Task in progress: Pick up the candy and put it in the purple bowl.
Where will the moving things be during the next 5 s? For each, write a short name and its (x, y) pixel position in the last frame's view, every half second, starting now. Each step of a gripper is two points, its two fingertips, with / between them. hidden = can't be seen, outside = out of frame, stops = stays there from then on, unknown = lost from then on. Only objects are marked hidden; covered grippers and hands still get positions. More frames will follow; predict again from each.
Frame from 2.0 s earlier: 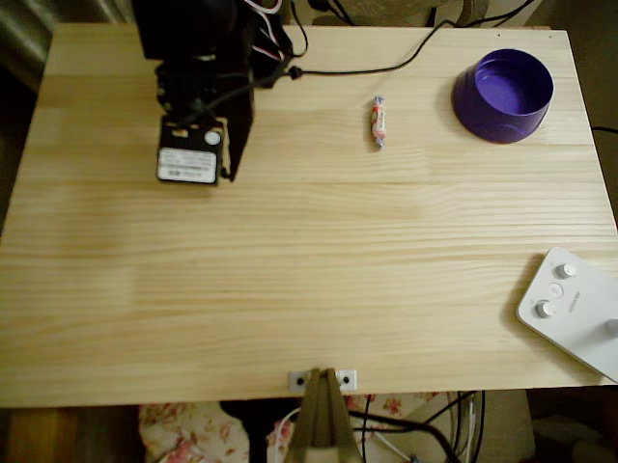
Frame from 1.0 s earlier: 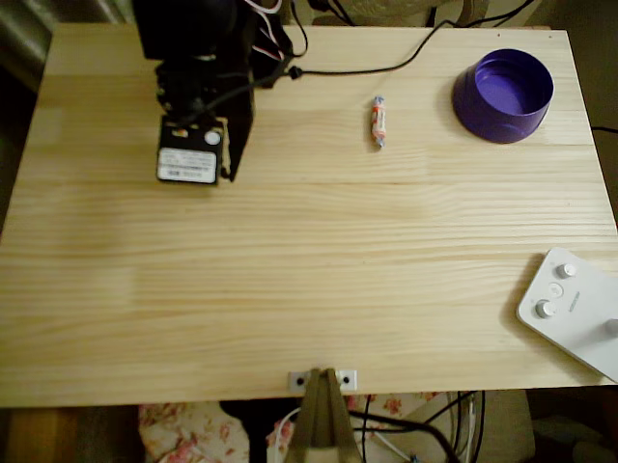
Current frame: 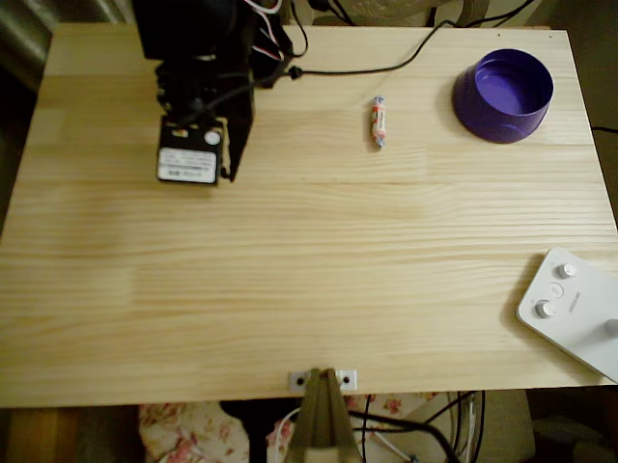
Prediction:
gripper: (230, 181)/(230, 181) (230, 181)/(230, 181) (230, 181)/(230, 181) (230, 181)/(230, 181) (232, 181)/(232, 181) (234, 181)/(234, 181) (233, 181)/(233, 181) (231, 172)/(231, 172) (236, 148)/(236, 148) (249, 117)/(248, 117) (276, 43)/(276, 43)

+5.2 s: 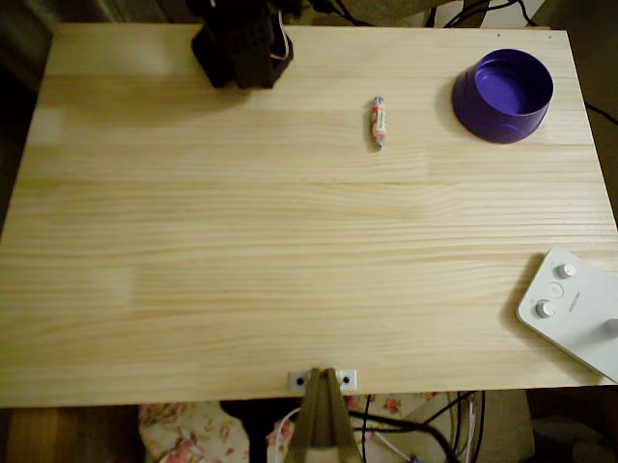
gripper: (292, 23)/(291, 24) (351, 1)/(351, 2) (405, 34)/(404, 34) (421, 54)/(421, 54) (411, 56)/(410, 56) (383, 85)/(380, 85) (393, 100)/(374, 99) (400, 112)/(372, 111) (398, 117)/(369, 116) (394, 120)/(368, 119) (396, 122)/(386, 122)

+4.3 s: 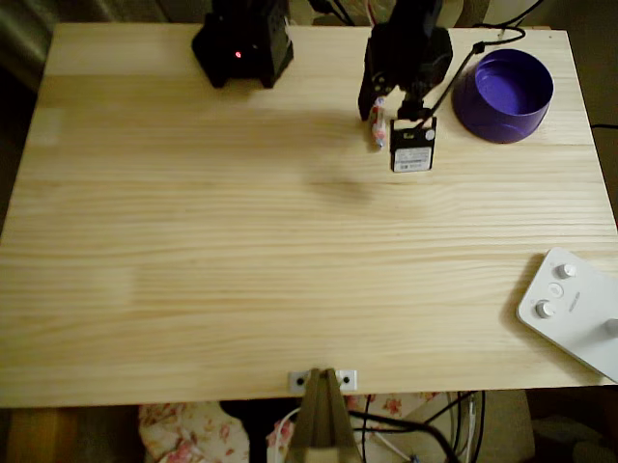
wrapped candy: (379, 122) (381, 114) (384, 107) (413, 58) (499, 33) (543, 15) (562, 40) (534, 65) (505, 90) stops
gripper: (394, 120)/(367, 119) (393, 120)/(381, 120) (389, 117)/(379, 116) (419, 57)/(406, 62) (492, 35)/(479, 47) (537, 15)/(526, 27) (559, 32)/(550, 44) (558, 28)/(548, 41) (555, 35)/(541, 53) (538, 40)/(538, 40) (463, 77)/(463, 78)

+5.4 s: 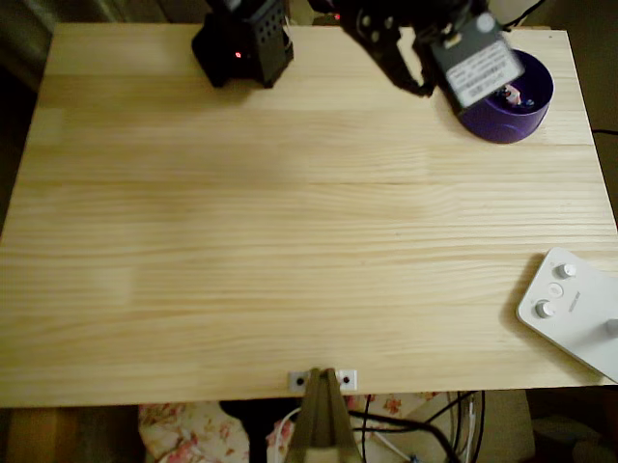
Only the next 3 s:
gripper: (419, 105)/(419, 105) (337, 150)/(337, 150) (247, 180)/(247, 180) (238, 197)/(238, 196) (229, 190)/(229, 190) stops

